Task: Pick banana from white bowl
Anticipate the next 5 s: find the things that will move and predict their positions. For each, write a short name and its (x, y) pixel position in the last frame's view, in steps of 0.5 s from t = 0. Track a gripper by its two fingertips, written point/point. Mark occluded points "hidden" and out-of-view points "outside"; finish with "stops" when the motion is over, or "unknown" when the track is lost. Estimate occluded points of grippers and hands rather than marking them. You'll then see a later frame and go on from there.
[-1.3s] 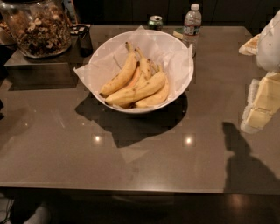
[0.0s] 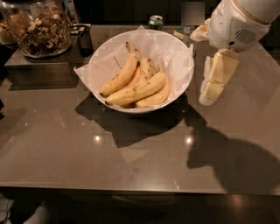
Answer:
yellow banana: (138, 91) (138, 91) (138, 91) (138, 91) (138, 91) (138, 91) (138, 91) (138, 92) (138, 92) (137, 89) (141, 86)
robot gripper: (192, 37)/(205, 101) (191, 36)/(204, 101) (176, 35)/(191, 96) (154, 39)/(171, 92) (143, 45)/(157, 89) (137, 56)/(148, 89) (132, 66)/(143, 94) (131, 70)/(142, 98) (131, 78)/(140, 99) (132, 81)/(138, 95) (137, 79)/(142, 92)

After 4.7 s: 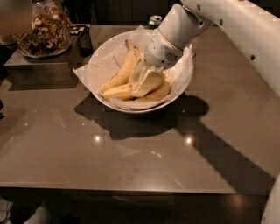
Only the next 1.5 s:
yellow banana: (136, 88) (143, 85) (154, 82) (167, 79)
robot gripper: (132, 82)/(137, 94) (140, 77)/(144, 91) (150, 73)/(154, 90) (162, 69)/(166, 89)

